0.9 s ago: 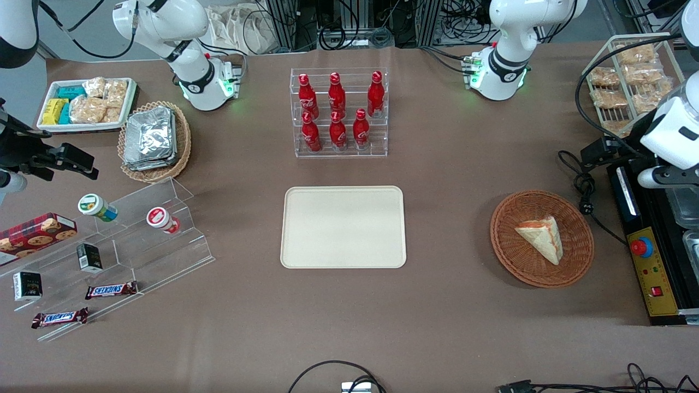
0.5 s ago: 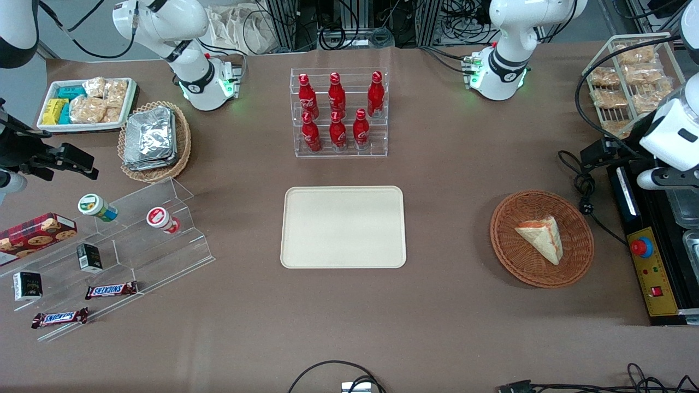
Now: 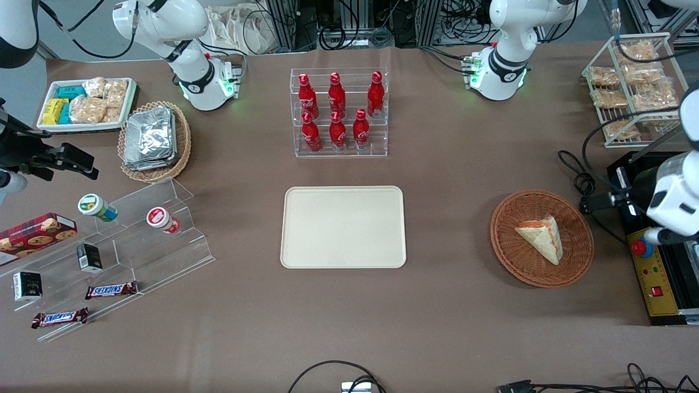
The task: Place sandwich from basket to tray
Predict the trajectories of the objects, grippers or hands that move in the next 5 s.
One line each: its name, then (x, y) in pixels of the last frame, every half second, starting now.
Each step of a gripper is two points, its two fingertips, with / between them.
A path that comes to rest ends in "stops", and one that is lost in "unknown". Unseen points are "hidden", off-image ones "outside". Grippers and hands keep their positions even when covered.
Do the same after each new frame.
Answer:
triangular sandwich: (543, 238) (543, 238) (543, 238) (543, 238) (543, 238) (541, 239) (563, 233) (511, 222) (435, 223) (399, 232) (394, 237)
gripper: (588, 206)/(626, 197) (553, 229)/(581, 212) (546, 233)/(570, 214) (541, 236)/(563, 218) (539, 237)/(556, 222) (538, 234)/(543, 230) (565, 224)/(572, 222) (525, 210)/(532, 211) (430, 199)/(437, 200) (398, 218)/(404, 219) (396, 232)/(401, 232)

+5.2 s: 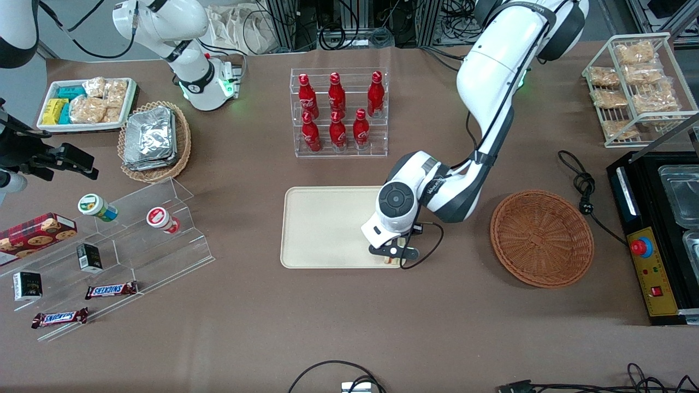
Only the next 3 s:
gripper: (396, 232)/(402, 232) (395, 229)/(401, 230) (382, 231)/(407, 233) (381, 234)/(414, 237) (451, 240)/(489, 242) (544, 204)/(588, 204) (549, 169)/(593, 168)

